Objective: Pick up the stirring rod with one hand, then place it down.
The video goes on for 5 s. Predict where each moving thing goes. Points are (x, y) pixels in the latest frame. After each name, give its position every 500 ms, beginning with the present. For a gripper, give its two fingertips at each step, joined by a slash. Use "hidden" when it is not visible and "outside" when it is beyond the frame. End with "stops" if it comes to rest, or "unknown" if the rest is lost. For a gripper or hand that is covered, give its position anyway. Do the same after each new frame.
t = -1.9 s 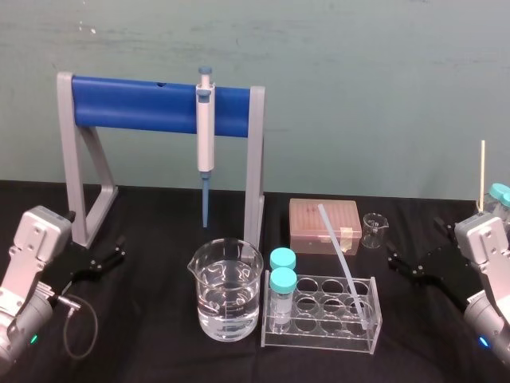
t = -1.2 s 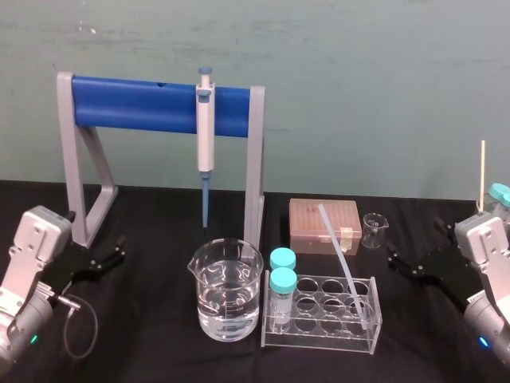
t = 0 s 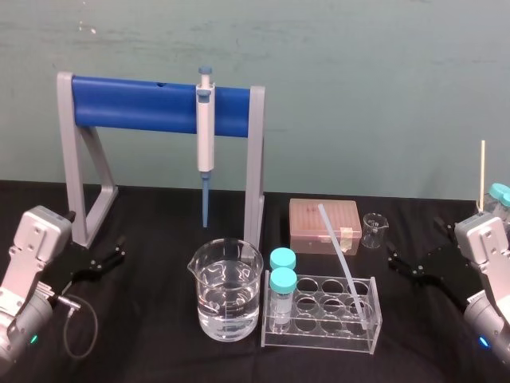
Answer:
robot's right gripper: (389, 242)/(433, 220) (393, 225)/(440, 203) (355, 227)/(398, 195) (326, 232)/(365, 198) (318, 230)/(353, 202) (313, 234)/(346, 207) (313, 235)/(345, 208) (313, 235)/(344, 209) (319, 229)/(337, 214) (329, 224)/(333, 221) (330, 224)/(333, 222)

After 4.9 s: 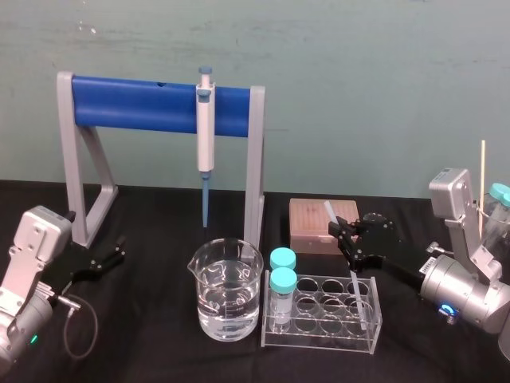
translucent white stirring rod: (348, 265) (350, 252) (353, 236) (358, 214) (362, 213) (365, 212) stops
robot's right gripper: (330, 224)/(333, 222) (330, 219)/(333, 216) (336, 195)/(339, 193) (344, 174)/(347, 171) (356, 173)/(359, 170) stops

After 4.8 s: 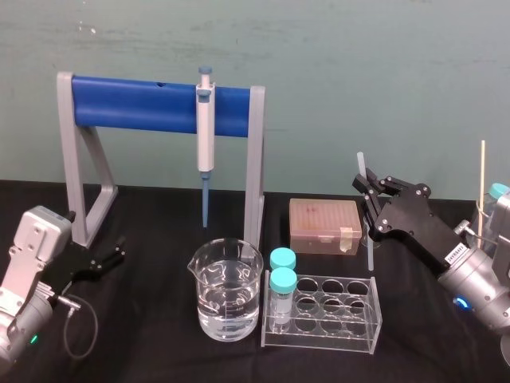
translucent white stirring rod: (367, 211) (367, 211) (367, 211) (367, 211) (367, 211) (365, 212) (360, 215) (352, 222) (351, 225) (351, 228) (349, 233)
robot's right gripper: (357, 175)/(361, 172) (357, 175)/(361, 172) (357, 175)/(361, 172) (357, 175)/(361, 172) (357, 175)/(361, 172) (357, 175)/(361, 172) (347, 180)/(350, 177) (339, 188)/(342, 185) (334, 194)/(337, 191) (340, 193)/(344, 190) (336, 199)/(339, 196)

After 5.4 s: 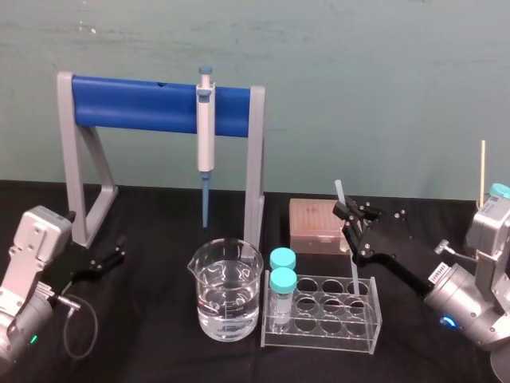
translucent white stirring rod: (349, 238) (346, 247) (346, 256) (346, 260) (345, 260) (342, 261) (341, 264) stops
robot's right gripper: (336, 203)/(339, 200) (333, 211)/(336, 209) (332, 220)/(335, 218) (332, 224)/(335, 221) (332, 224)/(335, 221) (322, 228)/(338, 213) (315, 235)/(346, 206) (316, 232)/(350, 200) (331, 215)/(371, 181) (368, 217)/(411, 191) (374, 237)/(416, 215)

